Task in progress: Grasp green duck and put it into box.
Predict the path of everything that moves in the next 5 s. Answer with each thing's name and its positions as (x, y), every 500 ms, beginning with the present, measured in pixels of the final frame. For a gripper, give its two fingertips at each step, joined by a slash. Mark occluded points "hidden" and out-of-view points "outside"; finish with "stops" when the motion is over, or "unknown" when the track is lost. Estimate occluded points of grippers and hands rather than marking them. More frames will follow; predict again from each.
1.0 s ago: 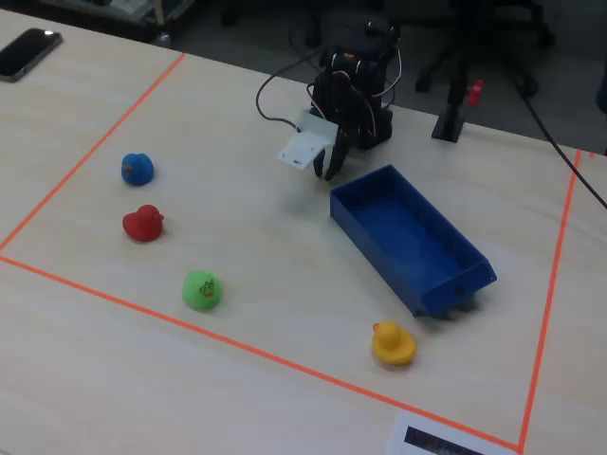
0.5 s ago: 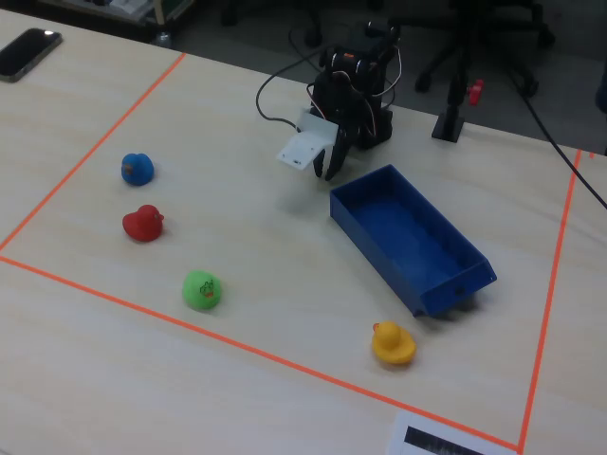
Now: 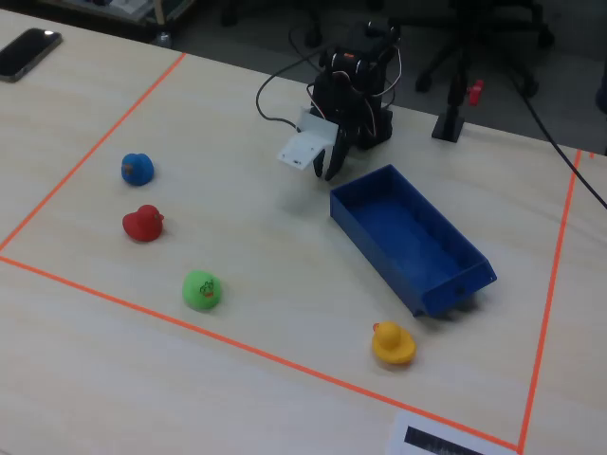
green rubber duck: (202, 290) (202, 290) (202, 290) (202, 290) (202, 290) (202, 290) (202, 290) (202, 290) (202, 290) (203, 279) (205, 261)
gripper: (322, 176)/(324, 177) (322, 176)/(324, 177) (322, 176)/(324, 177) (322, 176)/(324, 177) (322, 177)/(334, 183) (322, 175)/(323, 175) (238, 147)/(265, 161) (190, 205)/(222, 223) (193, 259)/(229, 278) (182, 282)/(214, 302) (183, 291)/(191, 296)

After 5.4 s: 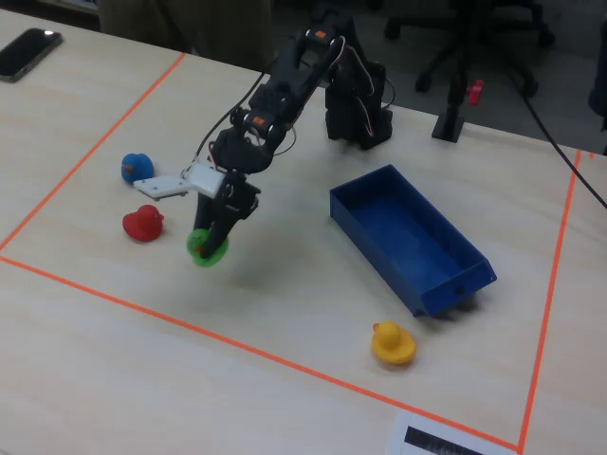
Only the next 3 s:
green rubber duck: (207, 246) (362, 202) (413, 225) (417, 264) (421, 278) stops
gripper: (194, 257)/(197, 259) (380, 204)/(385, 205) (409, 223)/(419, 225) (354, 231)/(372, 235) (301, 170)/(301, 170) (313, 185)/(313, 185) (316, 187)/(316, 187)

